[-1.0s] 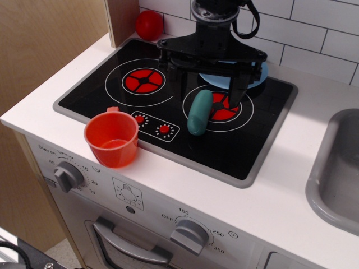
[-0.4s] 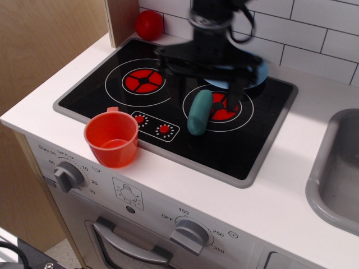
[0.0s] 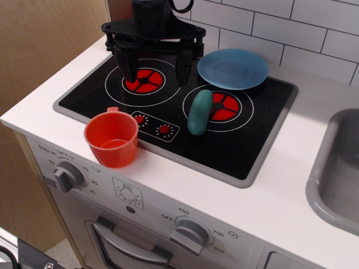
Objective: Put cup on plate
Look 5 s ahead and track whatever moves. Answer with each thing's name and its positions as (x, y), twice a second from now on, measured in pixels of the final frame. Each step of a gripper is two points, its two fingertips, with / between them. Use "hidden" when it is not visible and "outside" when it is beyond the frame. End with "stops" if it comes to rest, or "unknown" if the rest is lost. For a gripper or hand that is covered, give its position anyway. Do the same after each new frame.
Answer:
red cup: (112, 138) (112, 138) (112, 138) (112, 138) (112, 138) (119, 122) (126, 106) (162, 78) (199, 67) (223, 58) (234, 56)
black gripper: (131, 82)/(182, 86) (104, 85)/(153, 88) (95, 100)/(144, 98) (92, 111)/(141, 108) (91, 126)/(140, 124) (99, 109)/(127, 107) (107, 93)/(114, 91) (133, 76)/(139, 72) (168, 71)/(173, 67) (191, 64)/(195, 60) (203, 64)/(206, 59)

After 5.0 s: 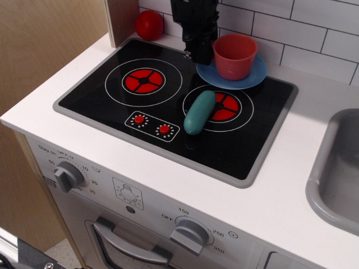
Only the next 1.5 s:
black gripper: (203, 64)/(206, 59) (205, 72)/(211, 63) (194, 73)/(215, 49) (170, 67)/(190, 45)

